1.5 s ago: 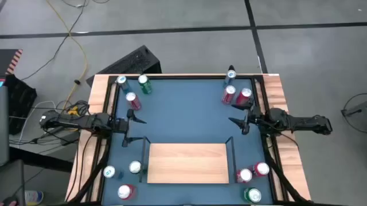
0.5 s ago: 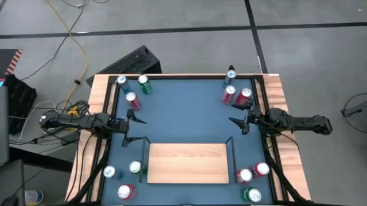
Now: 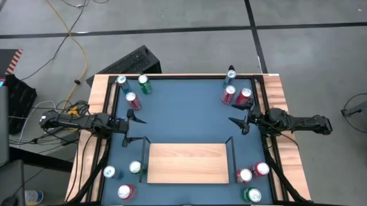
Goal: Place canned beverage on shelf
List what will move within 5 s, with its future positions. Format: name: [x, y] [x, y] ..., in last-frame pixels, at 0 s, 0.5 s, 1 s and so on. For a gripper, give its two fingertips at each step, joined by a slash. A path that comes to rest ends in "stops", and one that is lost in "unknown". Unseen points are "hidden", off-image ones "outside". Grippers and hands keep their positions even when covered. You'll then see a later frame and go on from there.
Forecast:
robot's left gripper: [146, 124]/[144, 138] [146, 125]/[144, 138] [146, 125]/[145, 132] [144, 116]/[145, 118] [141, 107]/[136, 107] [123, 88]/[115, 93] [119, 77]/[114, 86] [129, 79]/[126, 88] [128, 76]/[126, 86] [128, 77]/[129, 86] [131, 79]/[131, 88]
robot's right gripper: [228, 117]/[231, 105] [228, 117]/[231, 105] [228, 117]/[231, 105] [228, 117]/[231, 105] [235, 109]/[235, 100] [244, 98]/[247, 86] [242, 108]/[246, 97] [252, 143]/[255, 133] [258, 167]/[262, 154] [254, 178]/[254, 162] [245, 182]/[245, 166]

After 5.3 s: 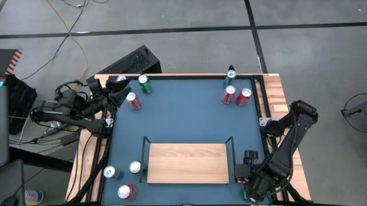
dark red soda can: hidden hidden hidden hidden hidden hidden hidden [249, 151] [241, 127] [221, 110] [194, 114]
robot's right gripper: [244, 183]/[243, 168] [243, 183]/[243, 168] [243, 181]/[244, 166] [243, 184]/[244, 169] [242, 184]/[242, 169] [242, 183]/[243, 170] [246, 175]/[247, 163] [249, 152]/[253, 141] [241, 128]/[247, 118] [221, 113]/[225, 103] [196, 119]/[195, 107]

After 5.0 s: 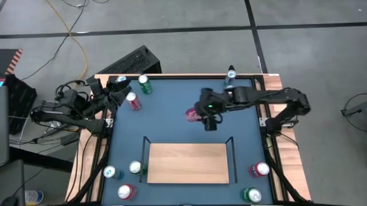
dark red soda can: [194, 114] [175, 125] [160, 135] [161, 142] [162, 147] [161, 147] [160, 147] [160, 149] stops
robot's right gripper: [196, 119]/[195, 107] [172, 124]/[167, 113] [165, 139]/[158, 129] [168, 146]/[158, 138] [168, 148]/[158, 141] [168, 149]/[158, 143] [166, 151]/[156, 143] [167, 152]/[156, 144] [168, 157]/[156, 149] [166, 157]/[156, 149] [164, 157]/[152, 149]

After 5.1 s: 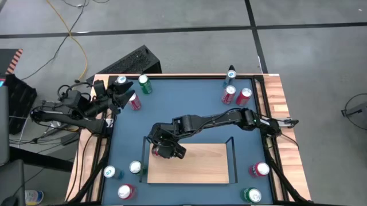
robot's left gripper: [133, 82]/[135, 90] [133, 82]/[135, 90] [133, 82]/[135, 89] [133, 82]/[135, 90] [134, 84]/[135, 92] [129, 85]/[127, 97] [129, 85]/[126, 96] [128, 83]/[127, 94] stops
robot's right gripper: [164, 157]/[153, 149] [165, 155]/[155, 146] [166, 157]/[153, 146] [168, 145]/[157, 132] [183, 145]/[176, 132] [202, 112]/[204, 97] [224, 96]/[231, 83] [225, 93]/[232, 82] [224, 95]/[230, 85] [227, 95]/[234, 86] [228, 97]/[233, 89]

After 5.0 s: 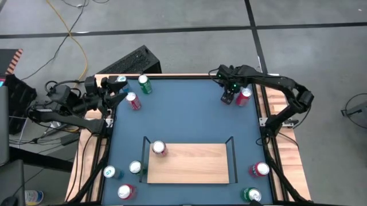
dark red soda can: [228, 94] [228, 96] [215, 99] [195, 117] [179, 144] [172, 163] [169, 165] [166, 166] hidden hidden hidden
robot's left gripper: [128, 82]/[128, 93] [128, 82]/[129, 93] [129, 83]/[129, 93] [129, 83]/[129, 93] [129, 84]/[130, 94] [131, 87]/[131, 96] [132, 90]/[133, 98] stops
robot's right gripper: [228, 97]/[233, 89] [226, 98]/[230, 91] [217, 100]/[219, 92] [201, 120]/[201, 109] [187, 148]/[185, 136] [177, 166]/[173, 155] [171, 173]/[167, 162] [172, 168]/[167, 158] [174, 167]/[169, 157] [178, 166]/[173, 156] [178, 165]/[173, 153]

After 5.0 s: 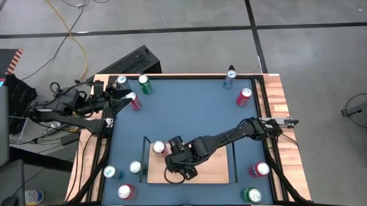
robot's left gripper: [132, 90]/[133, 98] [132, 91]/[133, 99] [133, 92]/[133, 100] [134, 94]/[133, 103] [134, 94]/[132, 102] [131, 92]/[129, 100] [132, 93]/[130, 100] [131, 93]/[130, 99] [131, 91]/[130, 97] [126, 83]/[128, 86] [121, 78]/[125, 79]
robot's right gripper: [178, 165]/[173, 153] [176, 166]/[171, 152] [186, 166]/[186, 154] [193, 171]/[193, 167] [212, 133]/[212, 131] [210, 128]/[210, 128] [207, 121]/[207, 121] [225, 74]/[225, 74] [230, 60]/[230, 60] [204, 93]/[204, 93] [200, 106]/[200, 106]

